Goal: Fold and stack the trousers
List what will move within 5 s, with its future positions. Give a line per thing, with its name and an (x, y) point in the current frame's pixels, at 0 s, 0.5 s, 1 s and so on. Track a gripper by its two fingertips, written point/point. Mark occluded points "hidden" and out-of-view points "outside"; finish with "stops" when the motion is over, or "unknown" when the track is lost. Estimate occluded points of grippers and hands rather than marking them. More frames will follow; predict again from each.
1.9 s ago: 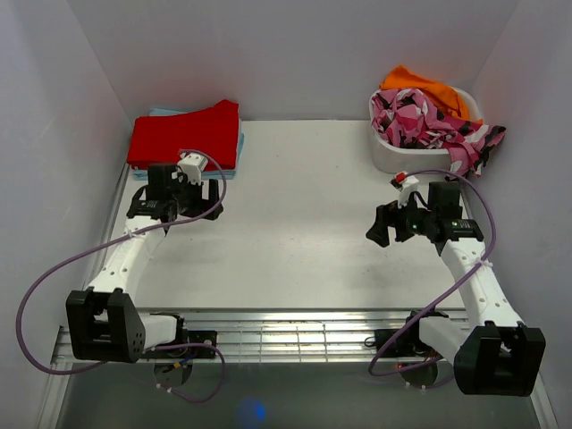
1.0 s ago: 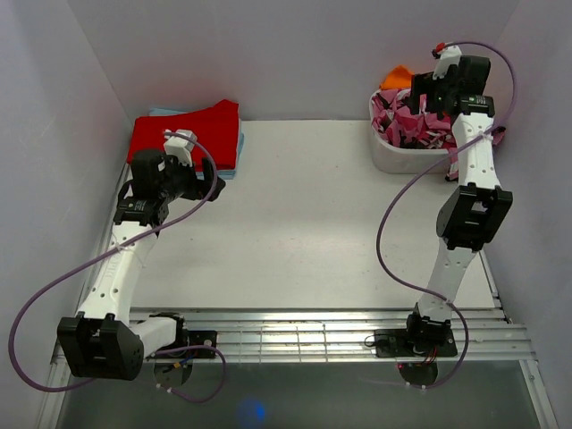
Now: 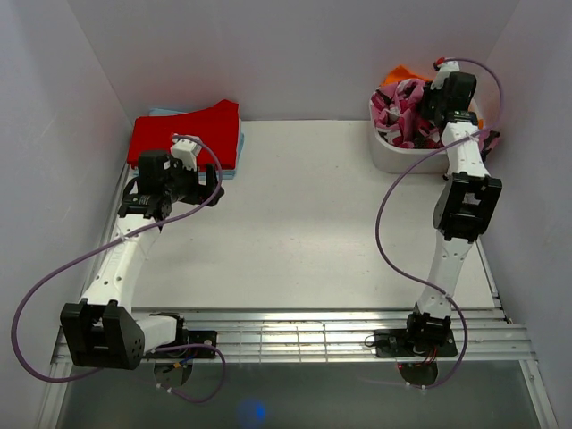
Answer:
pink camouflage trousers: (424, 120) (448, 56) (419, 102) (307, 241) (304, 248) (304, 248) (304, 248) (306, 243) (307, 226) (287, 231) (293, 250)
robot's left gripper: (198, 185)/(223, 191) (191, 179)/(218, 185) (186, 175)/(214, 182) (185, 179)/(214, 188) (206, 200)/(229, 212) (267, 211)/(278, 232) (324, 259)/(315, 288) (322, 267)/(317, 279) (306, 232)/(306, 232) (185, 179)/(185, 179) (140, 204)/(140, 204)
robot's right gripper: (421, 106)/(424, 106) outside outside (337, 174)/(340, 171) (305, 216)/(318, 194) (360, 225)/(377, 209) (353, 229)/(366, 215) (357, 248)/(367, 233) (378, 243)/(379, 243) (429, 254)/(430, 254) (465, 269)/(466, 269)

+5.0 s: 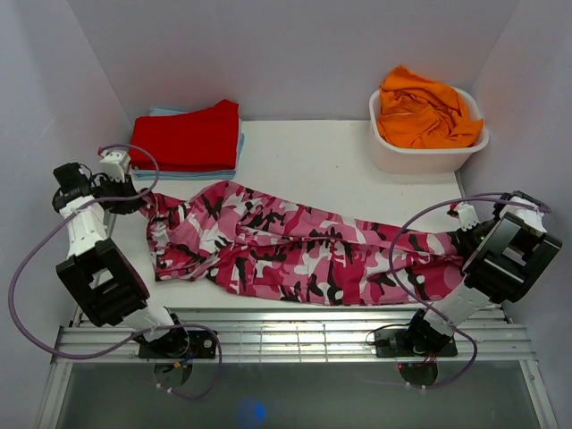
pink camouflage trousers: (293, 250) (295, 243) (299, 242) (298, 237) (297, 227) (297, 221) (297, 221) (292, 220) (277, 221) stops
robot's left gripper: (140, 200)/(144, 201) (126, 189)/(145, 191) (144, 234)/(161, 230) (149, 214)/(149, 214) (133, 160)/(133, 160) (116, 164)/(138, 160) (153, 235)/(172, 238) (160, 226)/(178, 235) (144, 201)/(144, 201) (155, 166)/(163, 167) (132, 197)/(149, 196)
robot's right gripper: (466, 267)/(466, 267) (472, 239)/(472, 239) (476, 227)/(476, 227) (477, 226)/(477, 226) (468, 227)/(468, 226) (452, 223)/(474, 210) (429, 260)/(443, 243) (421, 277)/(433, 259) (439, 265)/(439, 265) (446, 264)/(446, 264) (445, 265)/(445, 265)

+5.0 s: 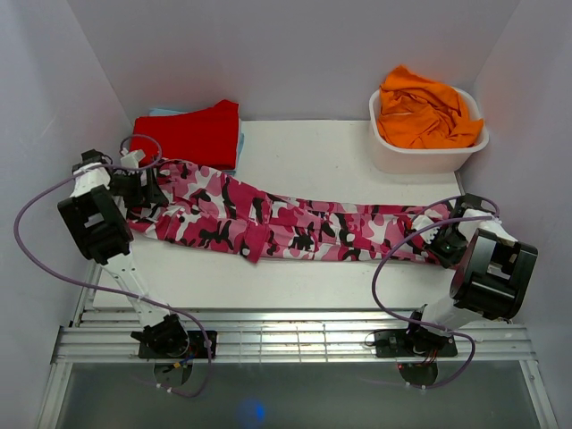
pink camouflage trousers: (273, 222) (273, 222) (273, 223) (273, 223) (273, 223) (273, 223) (273, 237) (276, 252) (279, 256) (281, 254) (290, 249)
robot's left gripper: (152, 204)/(169, 200) (171, 195)/(172, 195) (147, 179)/(147, 179) (130, 230)/(145, 230) (148, 191)/(162, 187) (159, 183)/(175, 180) (172, 182)/(173, 181) (134, 200)/(134, 200) (129, 269)/(129, 269) (118, 241)/(131, 240) (164, 237)/(165, 237)
robot's right gripper: (445, 267)/(445, 267) (445, 267)/(445, 267) (445, 267)/(445, 266) (447, 268)/(448, 268) (447, 269)/(447, 269) (447, 269)/(447, 269) (447, 269)/(447, 269) (447, 264)/(447, 264) (445, 282)/(457, 264) (434, 240)/(446, 225) (426, 264)/(429, 259)

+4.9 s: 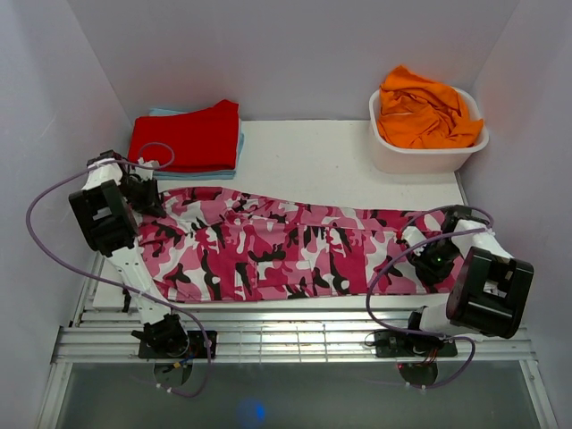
robot's left gripper: (164, 216)/(165, 216) (189, 186)/(198, 191) (263, 251)/(266, 260) (270, 268)/(272, 277) (256, 288)/(256, 290) (255, 270)/(257, 281) (240, 190)/(249, 197) (278, 212)/(286, 219) (283, 203)/(290, 211) (289, 200)/(296, 207) (296, 212)/(296, 212)
robot's right gripper: (428, 284)/(430, 280) (430, 240)/(433, 233) (438, 226)/(448, 214) (439, 228)/(451, 213) (448, 216)/(449, 215) (469, 174)/(469, 173) (466, 170)/(467, 169) (461, 187)/(462, 186) (455, 200)/(475, 178) (458, 194)/(481, 175) (459, 196)/(483, 177)

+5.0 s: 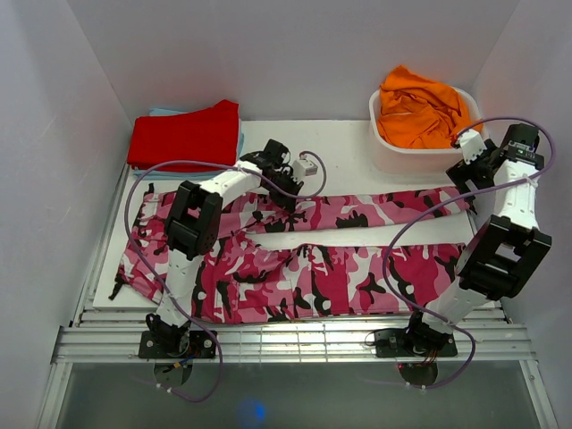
pink camouflage trousers: (288, 255) (292, 260) (294, 262) (294, 262) (294, 262) (294, 262) (294, 258) (294, 256) (296, 253) (297, 248) (297, 247)
robot's left gripper: (295, 211)/(295, 211) (300, 255)/(300, 255) (294, 277)/(294, 277) (297, 273)/(297, 273) (297, 272)/(297, 272) (295, 269)/(295, 269) (292, 265)/(296, 267) (247, 185)/(261, 194) (200, 212)/(212, 212) (176, 208)/(189, 206) (191, 204)/(206, 206)
robot's right gripper: (460, 193)/(485, 175) (453, 201)/(469, 188) (419, 226)/(425, 220) (429, 233)/(436, 229) (425, 217)/(429, 215) (465, 238)/(465, 238) (482, 248)/(482, 248) (451, 214)/(457, 209) (430, 281)/(432, 279) (457, 284)/(460, 282) (435, 220)/(438, 216)

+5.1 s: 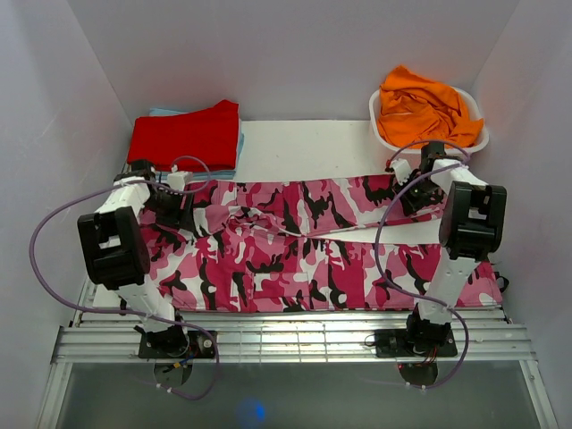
pink camouflage trousers: (297, 247) (302, 251) (304, 252) (304, 252) (304, 252) (304, 252) (304, 252) (304, 246) (294, 241) (295, 256) (297, 262)
robot's left gripper: (180, 227)/(195, 230) (164, 243)/(178, 244) (153, 184)/(168, 194) (155, 183)/(166, 193) (156, 189)/(167, 199) (150, 182)/(161, 195) (154, 199)/(157, 204) (153, 191)/(153, 191) (131, 171)/(131, 171) (154, 270)/(154, 270) (145, 251)/(145, 251)
robot's right gripper: (406, 214)/(408, 211) (444, 229)/(446, 228) (439, 227)/(445, 218) (442, 207)/(453, 187) (442, 211)/(449, 193) (445, 206)/(445, 206) (444, 208)/(444, 208) (454, 190)/(454, 190) (488, 188)/(488, 188) (465, 302)/(465, 302) (464, 292)/(464, 292)

